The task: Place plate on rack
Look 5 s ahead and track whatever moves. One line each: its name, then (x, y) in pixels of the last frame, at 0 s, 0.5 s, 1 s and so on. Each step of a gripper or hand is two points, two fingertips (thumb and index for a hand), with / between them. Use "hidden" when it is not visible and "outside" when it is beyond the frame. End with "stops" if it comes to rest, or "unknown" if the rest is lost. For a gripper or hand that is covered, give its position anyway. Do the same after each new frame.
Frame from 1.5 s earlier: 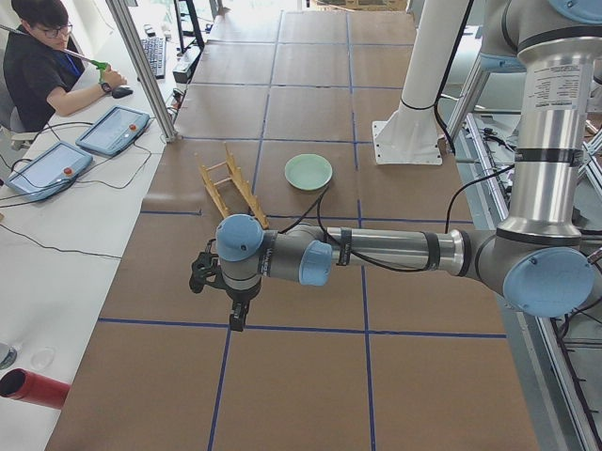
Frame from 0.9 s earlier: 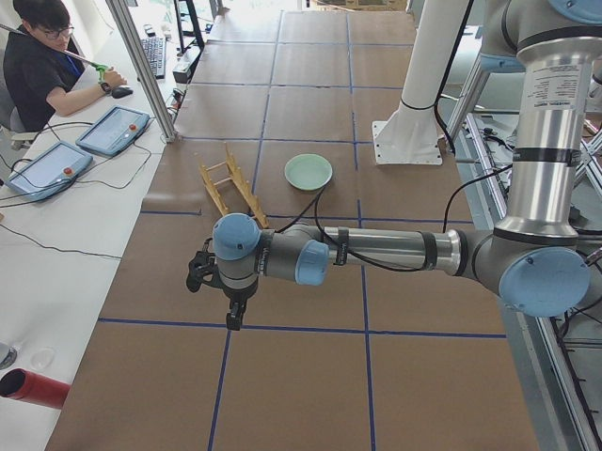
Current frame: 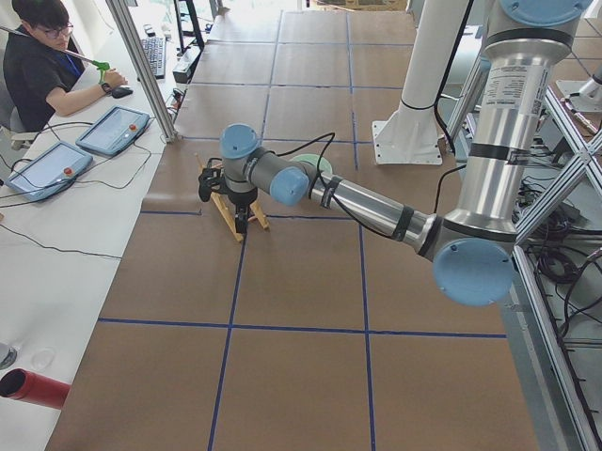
light green plate: (309, 172) (309, 172) (309, 172) (309, 172) (309, 173) (309, 174) (310, 173) (303, 159) (288, 134) (259, 115) (228, 98)
person's hand: (113, 70)/(125, 80) (113, 69)/(125, 79) (113, 68)/(125, 78) (112, 67)/(124, 77) (108, 65)/(120, 73) stops
robot's left gripper: (243, 233)/(246, 207) (257, 179)/(254, 158) (280, 157)/(273, 142) (296, 156)/(289, 145) (304, 162)/(299, 154) (305, 165)/(302, 160) (304, 163)/(304, 161) (304, 154)/(303, 154) (284, 115)/(284, 114) (256, 74)/(256, 74) (237, 68)/(237, 67)

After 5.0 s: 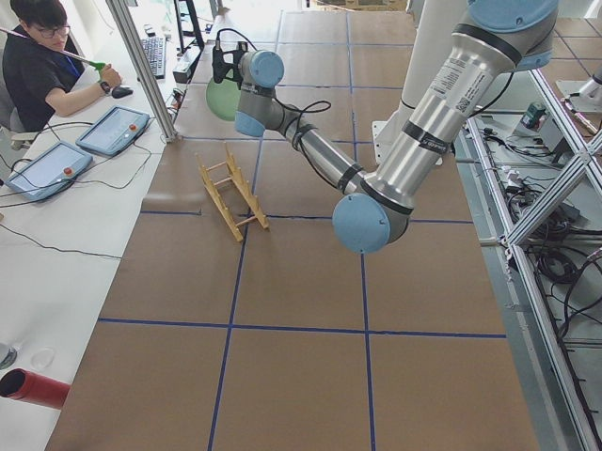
light green plate: (228, 98) (217, 118) (206, 138) (205, 142) (205, 144) (208, 150) (211, 155) stops
robot's left gripper: (236, 68)/(236, 67) (218, 94)/(218, 93) (210, 112)/(210, 111) (206, 113)/(206, 112) (208, 117)/(208, 117) (210, 124)/(210, 123) (213, 132)/(213, 132) (215, 135)/(215, 132) (220, 150)/(217, 128) (228, 185)/(226, 161) (233, 227)/(240, 204)

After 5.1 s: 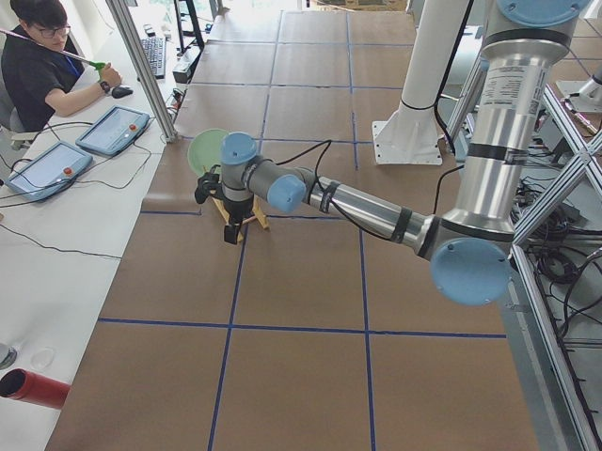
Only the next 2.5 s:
robot's left gripper: (234, 246)/(244, 222) (257, 329)/(268, 296) (271, 349)/(280, 314) (268, 350)/(278, 316) (259, 342)/(270, 308) (258, 340)/(269, 306)

